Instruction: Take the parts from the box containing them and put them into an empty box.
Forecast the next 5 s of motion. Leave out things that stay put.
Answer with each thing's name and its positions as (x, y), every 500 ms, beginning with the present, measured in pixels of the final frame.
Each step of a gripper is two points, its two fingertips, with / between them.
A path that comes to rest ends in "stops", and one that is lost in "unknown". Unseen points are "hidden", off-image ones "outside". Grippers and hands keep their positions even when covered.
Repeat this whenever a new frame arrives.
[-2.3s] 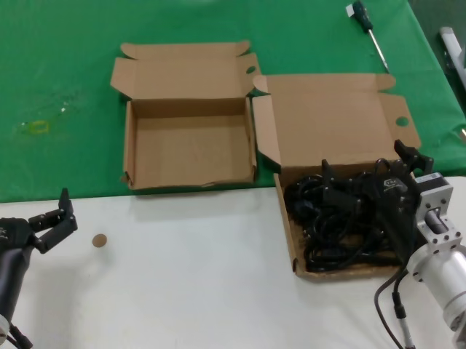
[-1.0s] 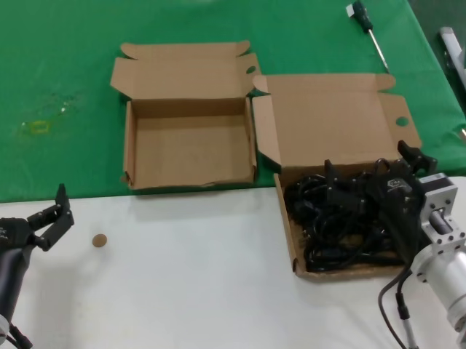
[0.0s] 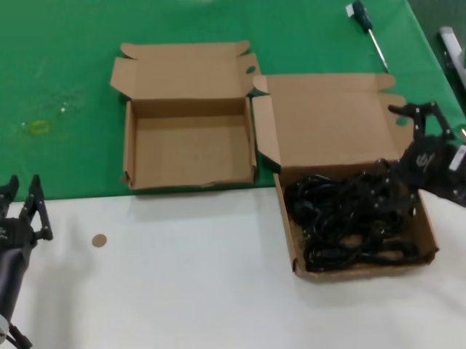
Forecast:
black coiled power cord: (347, 204) (347, 204) (347, 204) (347, 204) (347, 204) (348, 200) (341, 192) (308, 174) (275, 156) (221, 139) (191, 137)
robot's left gripper: (16, 182)/(40, 181) (24, 181)/(32, 180) stops
robot's right gripper: (354, 182)/(390, 113) (377, 221)/(369, 145) (384, 222)/(358, 156) (371, 224)/(345, 163) (369, 220)/(348, 177) (361, 206)/(349, 181) (362, 194)/(357, 184) (366, 177)/(363, 165) (312, 157)/(311, 145) (240, 142)/(238, 131) (207, 139)/(205, 129)

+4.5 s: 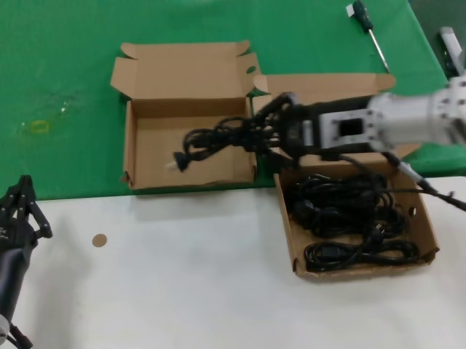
black coiled power cord: (221, 139) (191, 137) (197, 138) (204, 139) (210, 138) stops
robot's left gripper: (25, 181)/(31, 180) (25, 181)/(31, 180) (25, 181)/(31, 180) (25, 181)/(31, 180) (25, 181)/(31, 180) (25, 181)/(31, 180) (25, 181)/(31, 180) (21, 181)/(34, 180) (7, 185)/(47, 182) outside/(58, 185) outside/(64, 188)
robot's right gripper: (240, 142)/(238, 131) (207, 139)/(205, 129) (209, 136)/(208, 126) (214, 141)/(213, 124) (222, 151)/(219, 112) (237, 149)/(237, 89) (249, 148)/(253, 76) (245, 150)/(259, 79) (246, 152)/(278, 87) (259, 154)/(306, 99) (284, 157)/(343, 116)

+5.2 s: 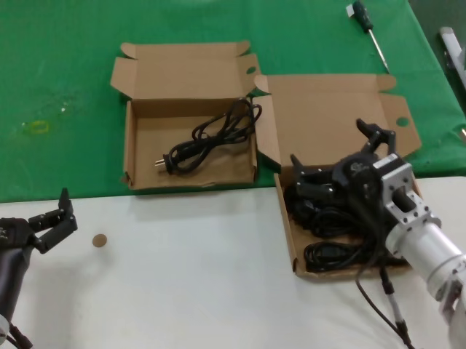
robot's right gripper: (296, 159)/(360, 125) (328, 165)/(397, 146) stops

